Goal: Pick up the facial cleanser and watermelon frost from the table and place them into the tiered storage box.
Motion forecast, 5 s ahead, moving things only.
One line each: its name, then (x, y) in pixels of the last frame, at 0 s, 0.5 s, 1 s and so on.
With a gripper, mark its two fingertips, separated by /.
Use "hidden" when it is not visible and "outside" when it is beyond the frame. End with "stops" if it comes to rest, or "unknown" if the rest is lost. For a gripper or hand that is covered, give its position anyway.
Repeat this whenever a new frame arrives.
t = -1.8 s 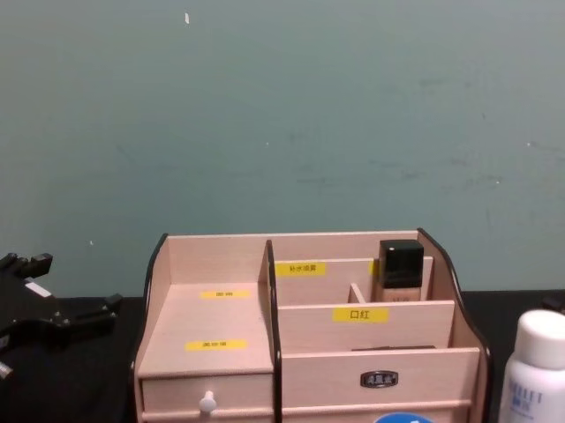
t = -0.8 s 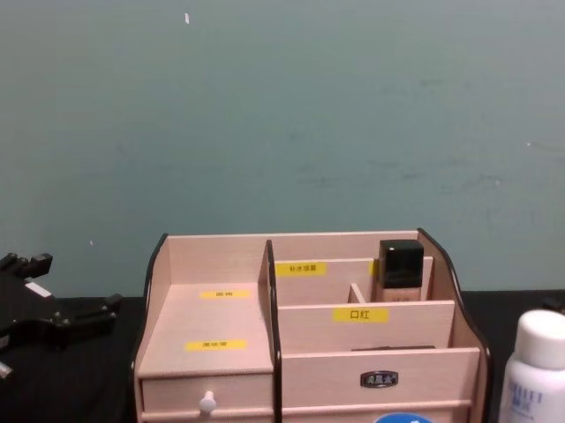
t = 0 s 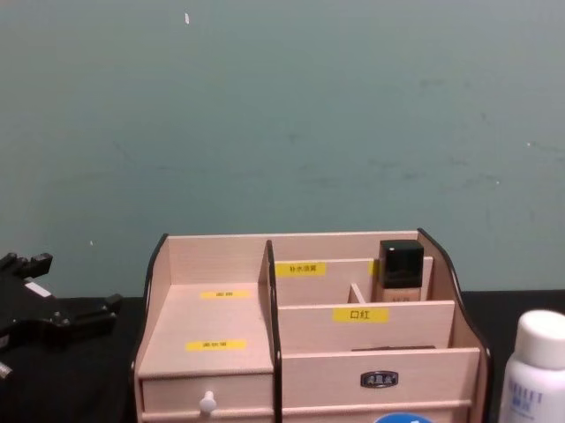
white spray bottle: (534, 411) (534, 411) (534, 411) (534, 411) (534, 411) (534, 411) (534, 411) (532, 410) (529, 407) (531, 402) (538, 397)
robot's right gripper: outside outside outside outside outside outside outside (491, 413)/(545, 372) (481, 402)/(535, 363) (482, 400)/(532, 364) (491, 394)/(525, 370)

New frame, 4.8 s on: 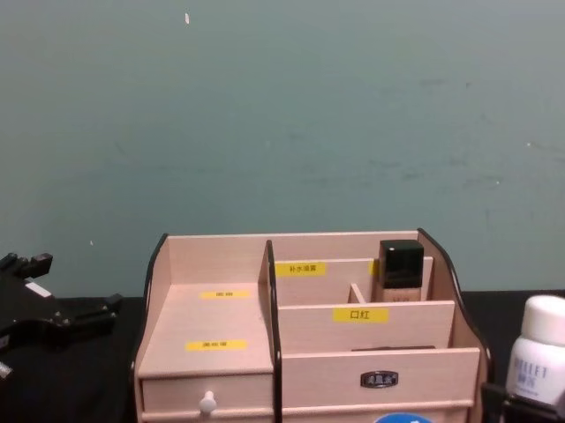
white spray bottle: (536, 397) (541, 396) (541, 350) (509, 258) (427, 205) (362, 197) (347, 205) (332, 214) (321, 224) (322, 241) (323, 258)
robot's right gripper: (488, 395)/(525, 368) (495, 389)/(528, 366) (495, 347)/(528, 321) (457, 251)/(492, 225) (374, 196)/(411, 176) (319, 194)/(356, 175) (302, 208)/(338, 189) (286, 208)/(322, 189) (284, 220)/(319, 201) (287, 239)/(323, 220) (289, 260)/(324, 241)

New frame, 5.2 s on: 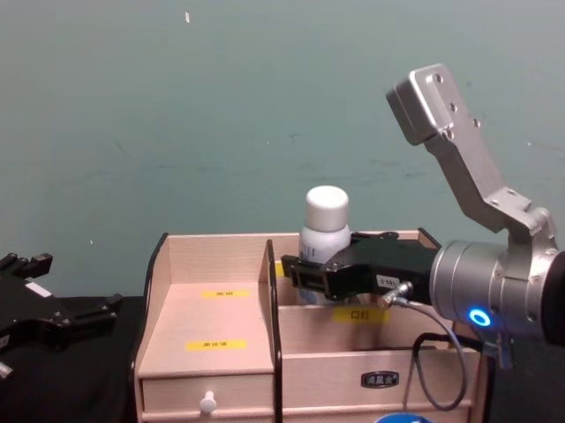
white spray bottle: (324, 264) (316, 274) (325, 274) stops
robot's right gripper: (290, 266)/(324, 246) (287, 268)/(326, 246) (279, 270)/(336, 238) (313, 250)/(371, 215) (387, 291)/(452, 248) outside/(519, 376) outside outside outside/(449, 421) outside/(442, 416) outside/(435, 417)

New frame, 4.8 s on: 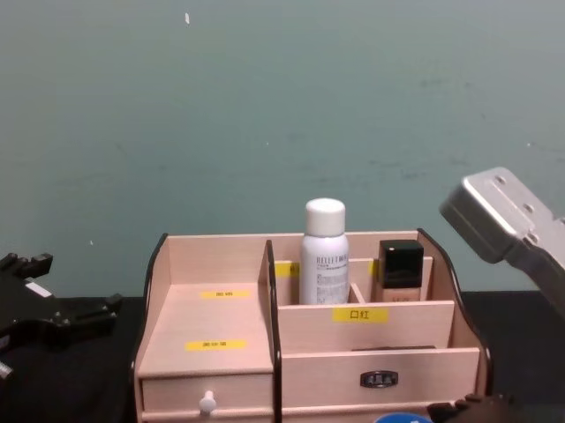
frosted jar with blue lid: (401, 421) (400, 421) (399, 421) (393, 421) (333, 391) (288, 353) (250, 317) (226, 295) (222, 296) (218, 298) (215, 303)
robot's right gripper: outside/(436, 417) outside/(431, 419) outside outside/(423, 411) (314, 385)/(368, 350) (212, 333)/(270, 301) (199, 290)/(254, 263) (196, 273)/(249, 250) (188, 278)/(241, 255) (192, 281)/(244, 259) (184, 284)/(256, 254)

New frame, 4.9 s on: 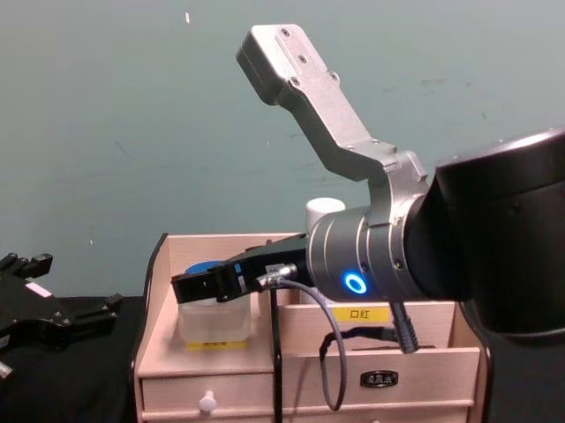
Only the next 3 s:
robot's right gripper: (184, 286)/(252, 257) (197, 233)/(272, 202) (303, 156)/(381, 131) (443, 178)/(520, 150) (476, 239)/(550, 215) (476, 245)/(549, 221) unknown

